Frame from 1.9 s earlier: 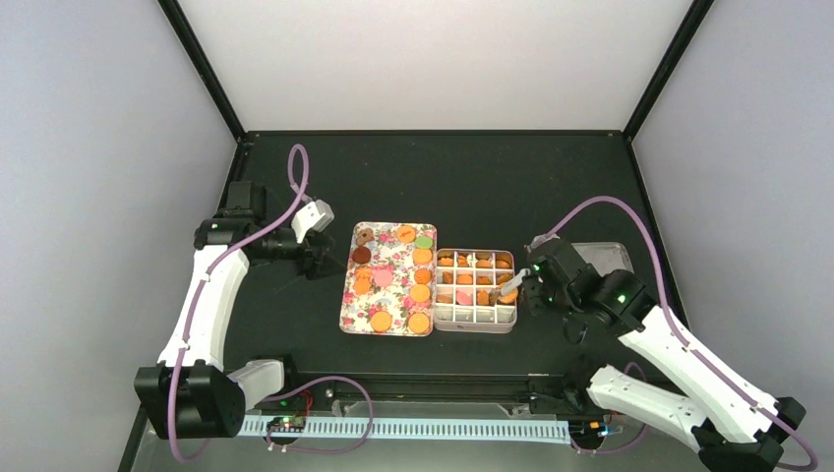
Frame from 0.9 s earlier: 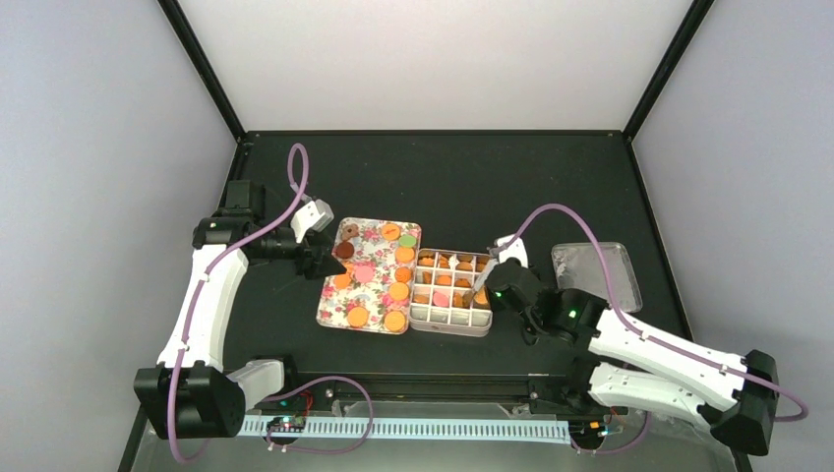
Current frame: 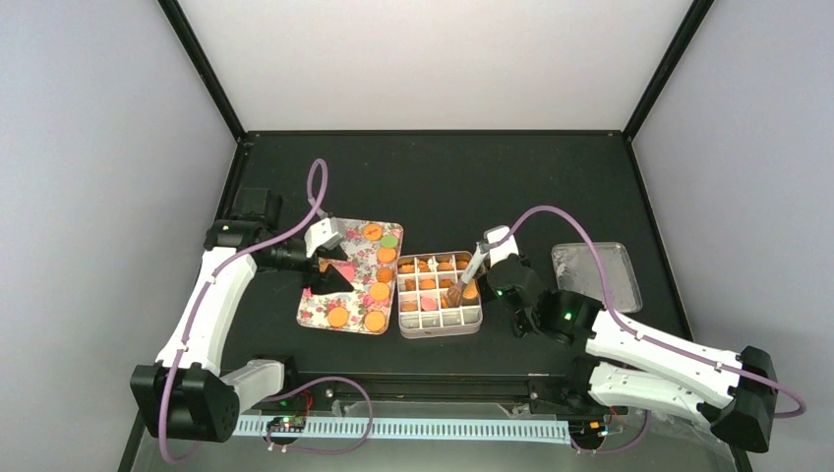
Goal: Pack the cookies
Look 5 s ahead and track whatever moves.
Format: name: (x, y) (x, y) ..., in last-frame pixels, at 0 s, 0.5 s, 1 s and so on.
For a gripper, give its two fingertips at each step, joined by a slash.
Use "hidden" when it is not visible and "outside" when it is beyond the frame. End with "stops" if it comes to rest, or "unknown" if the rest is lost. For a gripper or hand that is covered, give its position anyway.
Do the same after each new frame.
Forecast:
metal tongs: (468, 275) (481, 250) (425, 250) (393, 245) (383, 233) (382, 224) (386, 226) (390, 228) (423, 235) (466, 245) (480, 249)
robot's left gripper: (352, 248)/(357, 278) (365, 251)/(367, 287) (375, 254)/(372, 285) (373, 273)/(371, 282) (373, 275)/(373, 276) (374, 269)/(374, 270) (375, 270)/(375, 271) (373, 267)/(373, 267) (367, 247)/(372, 274) (352, 281)/(356, 308) (296, 276)/(307, 300)
robot's right gripper: (480, 253)/(481, 252) (493, 229)/(494, 229) (417, 223)/(418, 222) (392, 224)/(393, 223) (393, 229)/(413, 200) (394, 236)/(401, 201) (372, 229)/(374, 204) (374, 227)/(376, 214) (403, 231)/(407, 221) (455, 232)/(466, 223) (465, 234)/(477, 226)

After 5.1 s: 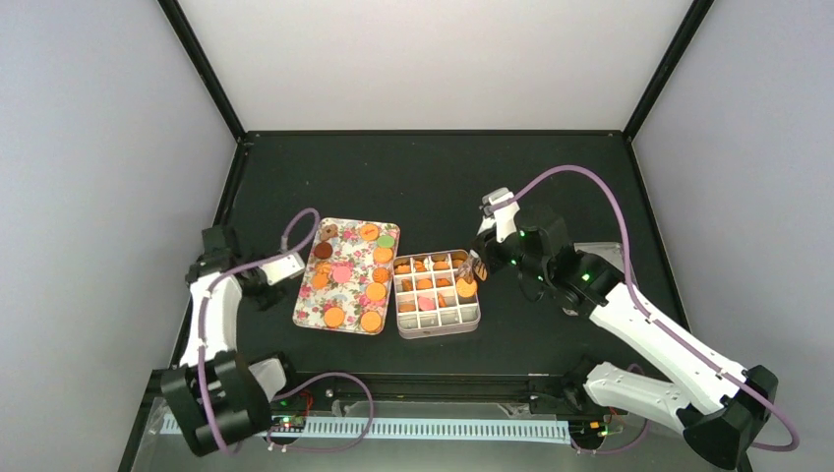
metal tongs: (481, 249) (486, 251) (490, 253) (493, 254) (494, 261) (486, 261) (487, 249) (440, 248) (345, 248) stops
robot's left gripper: (276, 272)/(287, 293) (281, 283)/(290, 304) (310, 286)/(316, 308) (314, 277)/(321, 298) (312, 267)/(322, 288) (306, 263)/(317, 284) (305, 260)/(316, 282) (286, 263)/(301, 281) (269, 263)/(298, 284) stops
robot's right gripper: (467, 233)/(478, 225) (474, 231)/(487, 225) (472, 240)/(484, 235) (478, 236)/(487, 232) (479, 244)/(486, 239) (474, 248)/(481, 243) (470, 236)/(480, 228) (424, 234)/(432, 224) (330, 237)/(337, 225) (324, 240)/(333, 226) (331, 242)/(340, 228)

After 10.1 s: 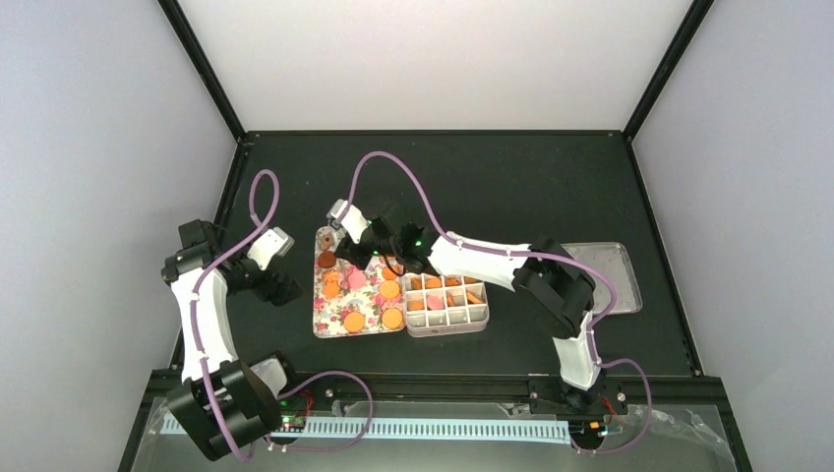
metal tongs: (347, 254) (353, 254) (350, 254) (344, 254) (352, 254) (364, 253) (366, 243) (368, 234) (368, 228) (365, 222) (362, 222)
robot's left gripper: (281, 257)/(307, 281) (281, 257)/(307, 281) (286, 257)/(311, 283) (327, 245)/(337, 287) (357, 269)/(353, 299) (362, 291)/(360, 297) (361, 297)/(361, 298) (360, 274)/(360, 276) (360, 266)/(361, 268) (358, 258)/(359, 259) (357, 252)/(358, 253)
robot's right gripper: (330, 247)/(336, 236) (338, 246)/(342, 239) (339, 249)/(343, 241) (330, 253)/(328, 242) (369, 272)/(363, 261) (355, 269)/(346, 257) (361, 276)/(341, 231) (357, 243)/(358, 202) (356, 243)/(354, 217) (352, 235)/(353, 212) (351, 236)/(354, 211)

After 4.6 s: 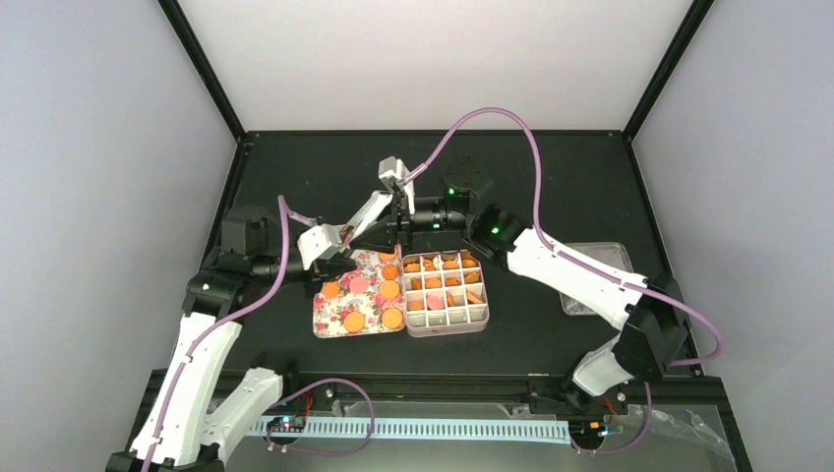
metal tongs: (364, 220) (362, 223) (360, 224) (358, 225) (353, 221) (354, 222) (356, 225) (356, 227) (355, 227) (353, 248) (349, 260)
robot's left gripper: (357, 254)/(358, 256) (359, 254)/(359, 255) (360, 260)/(361, 261) (358, 259)/(359, 260) (354, 252)/(355, 253) (353, 250)/(354, 251) (355, 257)/(355, 259) (355, 262)/(355, 263) (352, 258)/(353, 260) (332, 246)/(347, 272) (289, 246)/(309, 263)
robot's right gripper: (351, 235)/(353, 209) (351, 236)/(352, 210) (349, 239)/(347, 220) (344, 242)/(343, 223) (341, 238)/(341, 214) (338, 238)/(339, 214) (340, 244)/(338, 218) (342, 246)/(338, 220) (340, 239)/(338, 222) (342, 247)/(343, 231) (339, 252)/(342, 237)

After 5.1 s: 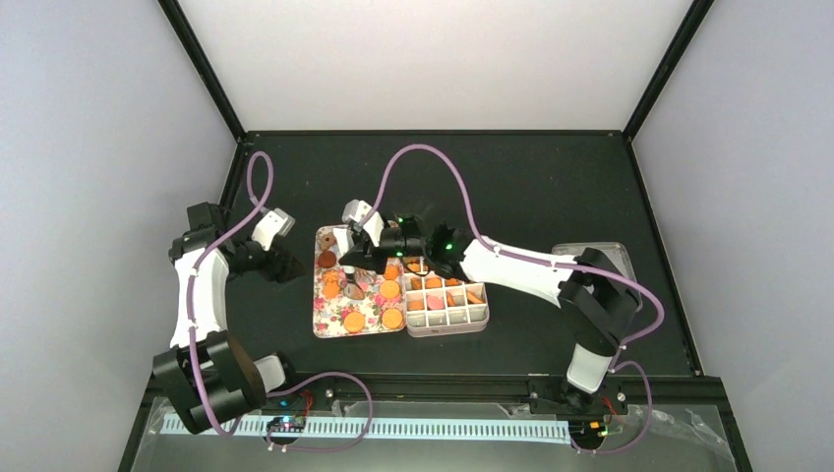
metal tongs: (348, 262) (345, 261) (349, 259) (355, 256) (365, 250) (404, 267) (415, 285) (416, 287) (420, 285) (427, 282) (431, 279)
round pink cookie: (358, 284) (359, 284) (361, 282) (363, 277) (371, 269) (407, 289) (420, 311) stops
robot's right gripper: (335, 255)/(339, 240) (328, 252)/(334, 235) (334, 258)/(340, 243) (342, 255)/(347, 244) (355, 239)/(361, 227) (399, 262)/(405, 250) (405, 276)/(411, 265) (406, 281)/(413, 265) (408, 275)/(416, 260) (418, 270)/(426, 257) (421, 269)/(425, 261)

